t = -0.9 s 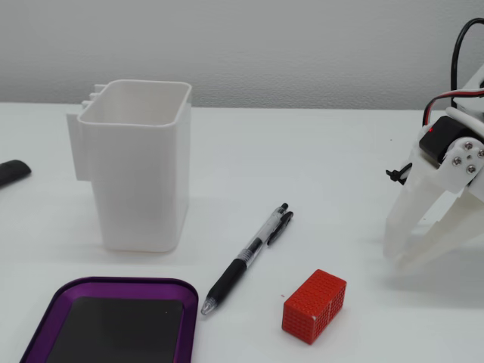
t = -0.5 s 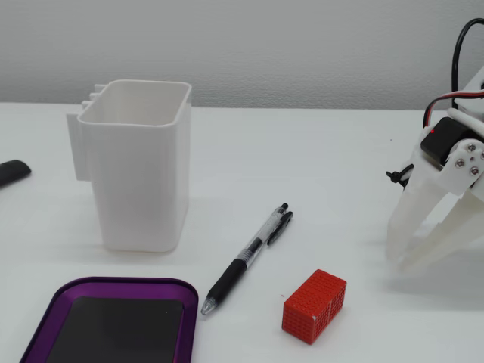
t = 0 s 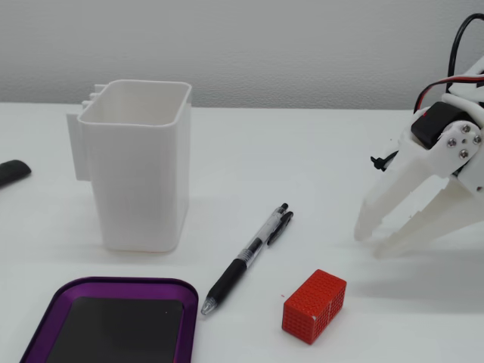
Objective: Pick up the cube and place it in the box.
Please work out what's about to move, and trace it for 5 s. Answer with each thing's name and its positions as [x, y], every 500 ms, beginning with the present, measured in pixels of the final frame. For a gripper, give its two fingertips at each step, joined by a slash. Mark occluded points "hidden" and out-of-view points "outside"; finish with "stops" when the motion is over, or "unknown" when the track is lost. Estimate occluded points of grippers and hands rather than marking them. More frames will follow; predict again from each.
red block: [314, 306] [314, 306] [314, 306] [314, 306] [314, 306] [314, 306] [318, 307] [315, 289] [246, 219] [157, 270] [133, 345]
white robot gripper: [358, 239]/[377, 256] [313, 230]/[370, 257] [280, 239]/[357, 272] [274, 266]/[347, 297] [279, 277]/[356, 304] [284, 288]/[364, 310] [293, 309]/[372, 334] [288, 292]/[351, 309] [213, 220]/[265, 244] [120, 277]/[181, 294] [96, 356]/[163, 358]

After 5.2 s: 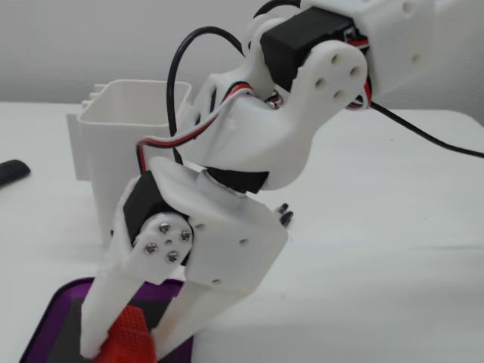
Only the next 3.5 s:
red block: [126, 345] [67, 350] stops
white robot gripper: [88, 355]/[155, 357] [59, 300]/[137, 321] [149, 268]/[217, 294] [238, 235]/[296, 267] [328, 203]/[376, 240] [371, 234]/[382, 245] stops

